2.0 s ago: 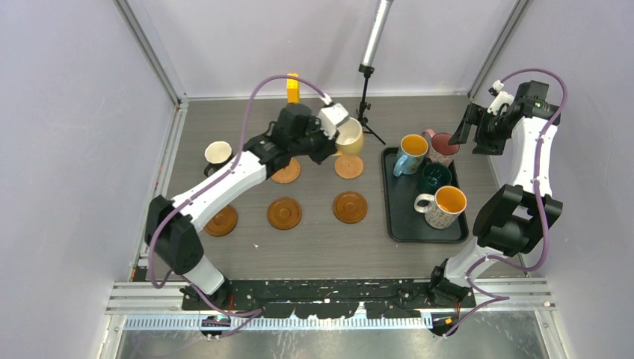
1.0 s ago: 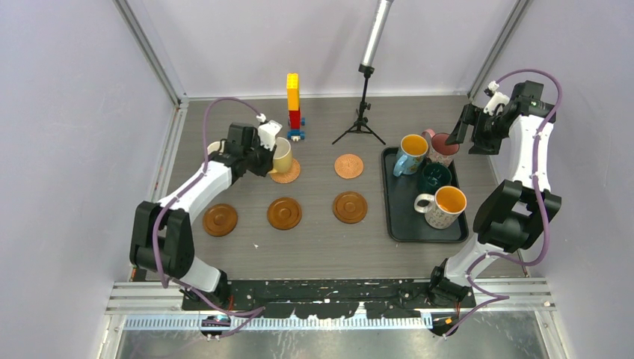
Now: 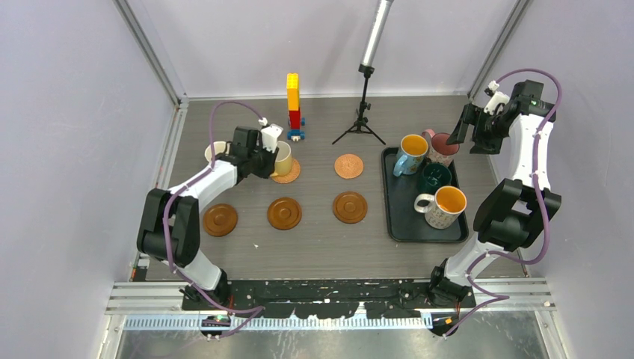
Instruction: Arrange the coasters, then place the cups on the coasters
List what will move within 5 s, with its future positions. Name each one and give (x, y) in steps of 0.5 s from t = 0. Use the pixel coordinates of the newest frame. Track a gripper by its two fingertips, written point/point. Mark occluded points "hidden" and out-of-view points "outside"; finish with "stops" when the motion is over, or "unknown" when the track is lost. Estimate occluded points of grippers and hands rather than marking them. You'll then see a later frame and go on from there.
dark green mug: (434, 178) (434, 178) (434, 178) (434, 178) (430, 178) (420, 178) (415, 182) (416, 186) (415, 189) (410, 193) (410, 197)
robot's left gripper: (269, 167)/(273, 170) (262, 163)/(279, 172) (273, 130)/(291, 149) (312, 148)/(325, 169) (312, 147)/(326, 167) (313, 150)/(326, 170) (315, 152)/(328, 172) (315, 153)/(328, 173) (314, 153)/(328, 173) (314, 155)/(328, 174) (313, 160)/(328, 178)
robot's right gripper: (448, 143)/(470, 151) (449, 143)/(470, 151) (449, 145)/(472, 152) (445, 174)/(464, 179) (438, 176)/(448, 178) (425, 180)/(434, 179) (427, 188)/(438, 184) (413, 166)/(430, 163) (402, 174)/(420, 170) (388, 184)/(402, 176) (379, 201)/(389, 192)

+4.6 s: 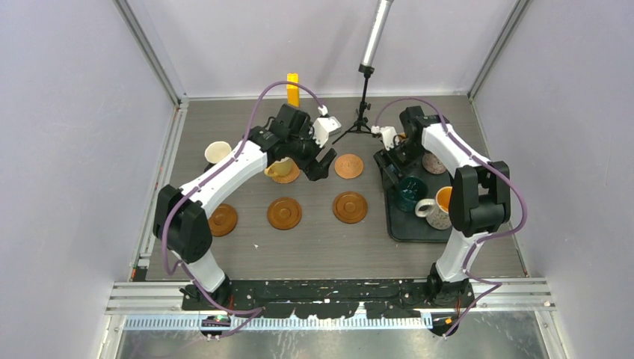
dark green mug: (409, 194) (410, 198) (410, 199) (410, 199) (410, 199) (409, 194) (396, 157) (365, 141) (354, 148) (352, 152) (349, 156)
robot's left gripper: (314, 157)/(328, 176) (314, 161)/(328, 178) (345, 170)/(352, 191) (386, 188)/(390, 207) (393, 201)/(394, 211) (393, 203)/(394, 207) (375, 161)/(378, 165) (348, 149)/(352, 152) (340, 161)/(344, 163) (340, 164)/(344, 166) (336, 166)/(344, 170)
robot's right gripper: (384, 188)/(397, 179) (379, 204)/(389, 196) (409, 158)/(425, 156) (434, 141)/(451, 147) (443, 140)/(459, 147) stops

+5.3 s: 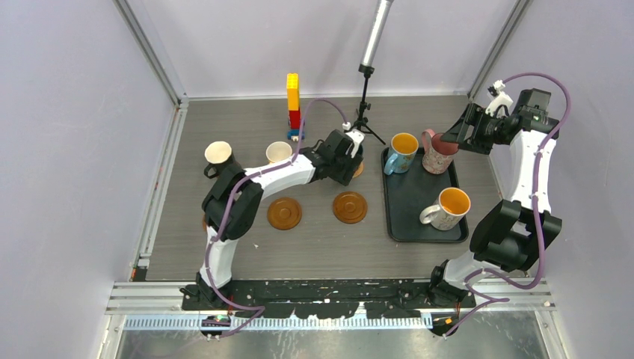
blue mug with orange interior: (401, 154) (401, 154) (401, 154) (401, 154) (402, 155) (406, 159) (408, 170) (410, 179) (410, 177) (415, 156) (314, 140)
robot's left gripper: (333, 168)/(348, 177) (338, 168)/(352, 178) (373, 144)/(389, 158) (374, 161)/(389, 174) (382, 158)/(395, 170) (388, 172)/(392, 176) (383, 186)/(393, 196) (385, 186)/(394, 195) (390, 185)/(394, 189) (396, 166)/(399, 170) (308, 134)/(311, 137)

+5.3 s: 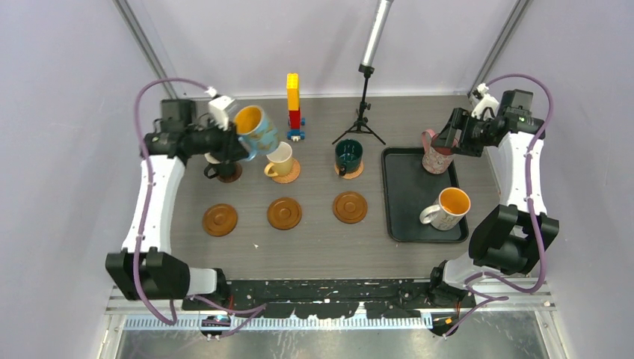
blue mug with orange interior: (255, 132) (227, 167) (214, 197) (209, 210) stops
robot's left gripper: (245, 150)/(249, 152) (188, 204)/(192, 206) (194, 222)/(198, 224) (197, 229)/(201, 231) (200, 227)/(204, 230) (194, 224)/(213, 240) (197, 186)/(216, 208) (295, 174)/(306, 200) (406, 193)/(416, 221) (419, 208)/(427, 229) (428, 209)/(432, 220)
robot's right gripper: (432, 144)/(450, 150) (426, 145)/(444, 150) (426, 145)/(444, 150) (426, 147)/(444, 152) (425, 148)/(443, 153) (426, 150)/(444, 154) (427, 172)/(447, 170) (432, 172)/(453, 170) (472, 172)/(494, 177) (481, 192)/(503, 197) (481, 200)/(503, 204)

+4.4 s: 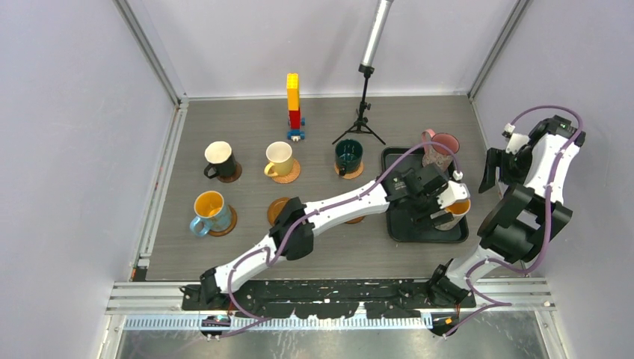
white patterned mug with orange interior: (448, 208) (443, 206) (437, 203) (424, 196) (387, 177) (324, 185) (287, 202) stops
robot's left gripper: (420, 204)/(429, 228) (424, 211)/(429, 223) (430, 209)/(432, 214) (413, 201)/(415, 207) (372, 185)/(375, 190) (284, 208)/(288, 212) (268, 216)/(272, 219) (270, 215)/(275, 219) (269, 207)/(281, 217) (270, 184)/(292, 206) (273, 185)/(294, 206)
robot's right gripper: (481, 191)/(503, 196) (482, 198)/(504, 202) (481, 201)/(502, 204) (478, 198)/(498, 203) (470, 190)/(489, 195) (453, 183)/(472, 186) (451, 181)/(471, 184) (452, 180)/(471, 183) (453, 179)/(473, 182) (438, 153)/(458, 148) (425, 133)/(443, 127)

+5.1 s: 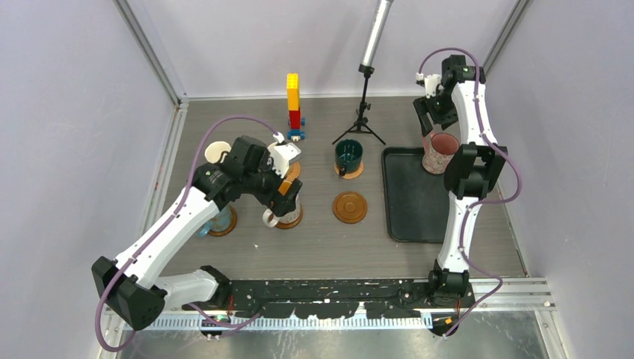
pink mug: (439, 152) (435, 159) (431, 167) (425, 180) (418, 193) (416, 199) stops
robot's left gripper: (274, 186)/(295, 207) (274, 186)/(295, 207) (276, 184)/(297, 205) (282, 183)/(302, 202) (282, 184)/(303, 202) (283, 181)/(304, 200) (285, 177)/(306, 196) (318, 166)/(334, 189) (363, 180)/(371, 206) (378, 181)/(383, 207) (396, 193)/(399, 216)
robot's right gripper: (424, 135)/(441, 128) (420, 141)/(431, 136) (416, 154)/(420, 151) (405, 175)/(407, 172) (400, 187)/(402, 181) (399, 192)/(402, 184) (393, 201)/(396, 193) (402, 159)/(410, 154) (454, 166)/(464, 167) (463, 191)/(475, 192) (464, 193)/(475, 194)

